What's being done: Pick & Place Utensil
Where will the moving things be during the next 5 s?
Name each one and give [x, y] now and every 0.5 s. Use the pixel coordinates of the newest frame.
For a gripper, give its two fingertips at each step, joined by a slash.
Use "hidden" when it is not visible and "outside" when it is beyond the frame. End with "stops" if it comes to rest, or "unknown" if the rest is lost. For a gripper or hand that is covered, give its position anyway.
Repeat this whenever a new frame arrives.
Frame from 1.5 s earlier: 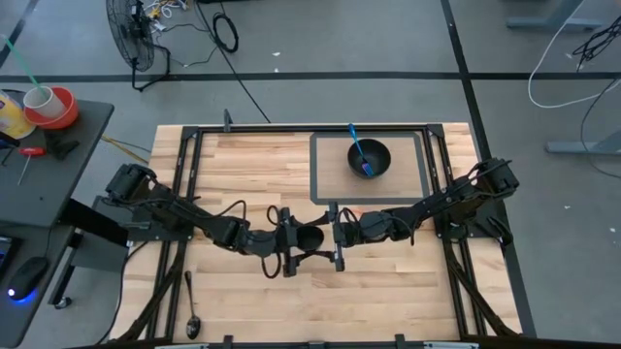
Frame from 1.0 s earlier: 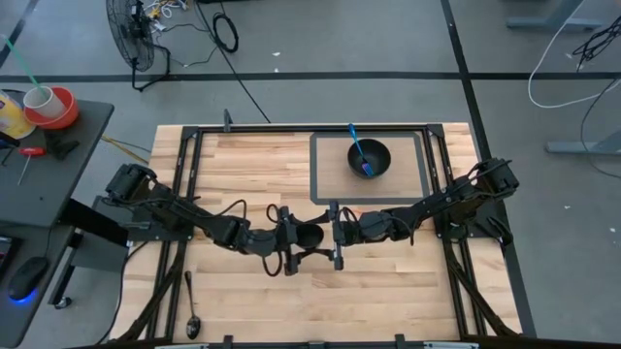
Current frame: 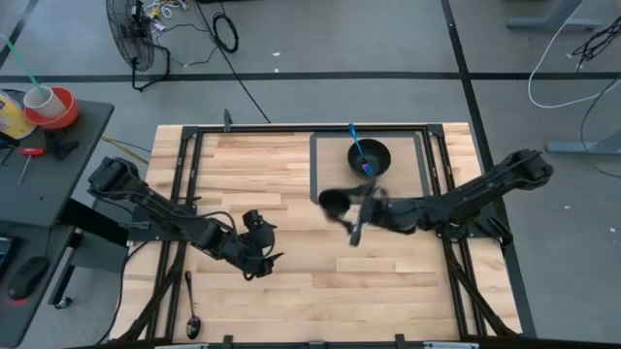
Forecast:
black cup: [334, 205] [361, 179] [388, 154] [415, 129] [416, 134] [416, 136] [413, 137] [410, 137] stops
robot's right gripper: [327, 213]/[334, 191] [380, 142]/[399, 133] [406, 118]/[426, 120] [409, 119]/[428, 123] [411, 124]/[428, 130] [410, 125]/[428, 132] [407, 124]/[428, 132] [400, 128]/[422, 134] [397, 132]/[419, 137] stops

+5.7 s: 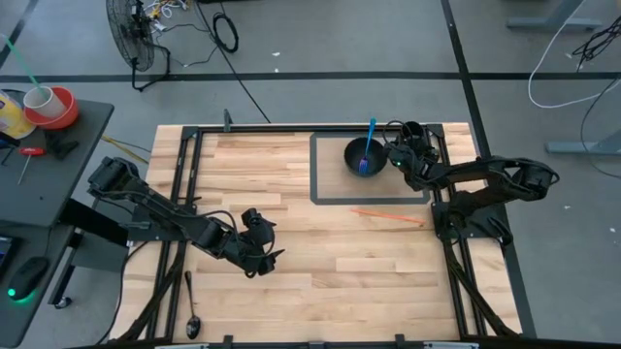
orange straw: [388, 215] [388, 215] [388, 215] [388, 215] [388, 215] [388, 215] [388, 216] [388, 216] [388, 218] [388, 218] [402, 178]
robot's right gripper: [397, 136]/[420, 140] [397, 142]/[419, 145] [393, 149]/[416, 149] [376, 183]/[388, 175] [375, 218]/[379, 207] [380, 220]/[382, 212] [383, 220]/[385, 216] [389, 222]/[392, 213] [400, 222]/[402, 216] [400, 222]/[401, 219] [390, 229]/[390, 228]

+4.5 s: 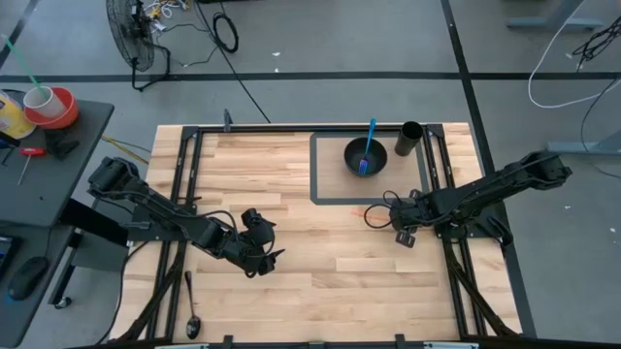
orange straw: [388, 218] [402, 178] [415, 138] [429, 98] [428, 97] [425, 99] [421, 102] [419, 105] [416, 109] [411, 115] [411, 115]
robot's left gripper: [276, 225]/[284, 249] [276, 225]/[284, 249] [276, 225]/[284, 249] [276, 225]/[283, 250] [276, 225]/[283, 249] [276, 224]/[284, 248] [276, 223]/[285, 246] [276, 223]/[285, 246] [276, 223]/[284, 247] [276, 223]/[284, 247] [282, 246]/[285, 271]
robot's right gripper: [400, 222]/[401, 219] [390, 229]/[390, 228] [379, 168]/[379, 167] [428, 120]/[428, 120] [423, 108]/[423, 108] [417, 110]/[418, 110] [415, 116]/[416, 116] [414, 121]/[415, 121] [412, 124]/[416, 124] [407, 122]/[419, 120] [379, 149]/[389, 141]

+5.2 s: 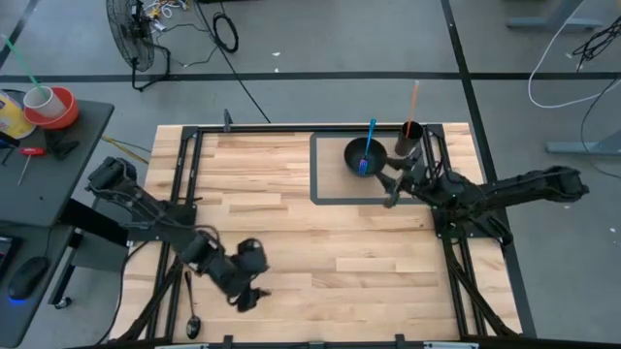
dark metal spoon: [191, 306] hidden [191, 306] [191, 306] [191, 306] [192, 306] [196, 306] [202, 304] stops
robot's left gripper: [270, 268]/[271, 293] [214, 303]/[225, 323] [192, 301]/[211, 314] [191, 315]/[208, 329] [187, 316]/[205, 331] [188, 312]/[205, 327] [194, 310]/[210, 326] [198, 308]/[212, 326] [218, 305]/[229, 325] [202, 307]/[217, 325] [198, 304]/[214, 318]
robot's right gripper: [372, 167]/[379, 156] [373, 187]/[376, 173] stops

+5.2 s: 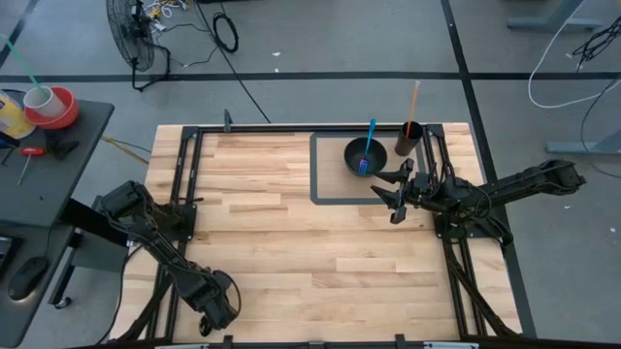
dark metal spoon: [207, 303] [214, 302] [243, 284] [263, 275] [282, 268] [293, 264] [294, 265] [293, 261] [288, 236] [287, 223] [290, 219]
robot's left gripper: [201, 306]/[214, 317] [211, 305]/[213, 309] [235, 288]/[237, 290] [280, 263]/[281, 265] [288, 264]/[289, 266] [289, 263]/[290, 267] [289, 261]/[291, 270] [291, 261]/[291, 261] [282, 238]/[282, 239] [284, 224]/[284, 225] [290, 220]/[290, 221]
robot's right gripper: [371, 186]/[374, 174] [371, 186]/[374, 174] [366, 197]/[367, 184] [332, 222]/[332, 207] [318, 242]/[317, 228] [314, 248]/[313, 234] [317, 250]/[315, 236] [318, 251]/[316, 237] [328, 228]/[332, 214] [316, 203]/[323, 197] [316, 199]/[322, 196]

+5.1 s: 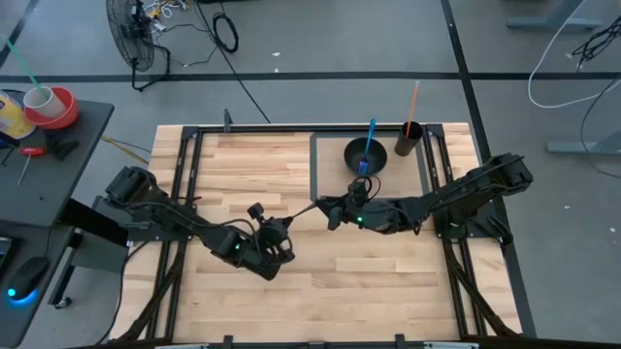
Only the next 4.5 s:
dark metal spoon: [291, 218] [311, 205] [331, 192] [350, 178] [364, 169] [377, 161] stops
robot's left gripper: [291, 218]/[291, 219] [291, 217]/[292, 218] [290, 224]/[293, 230] [283, 233]/[288, 247] stops
robot's right gripper: [315, 200]/[321, 197] [317, 201]/[318, 199] [325, 198]/[325, 197] [372, 179]/[372, 179] [396, 162]/[396, 162] [399, 156]/[399, 156] [391, 156]/[392, 156] [391, 158]/[391, 158] stops

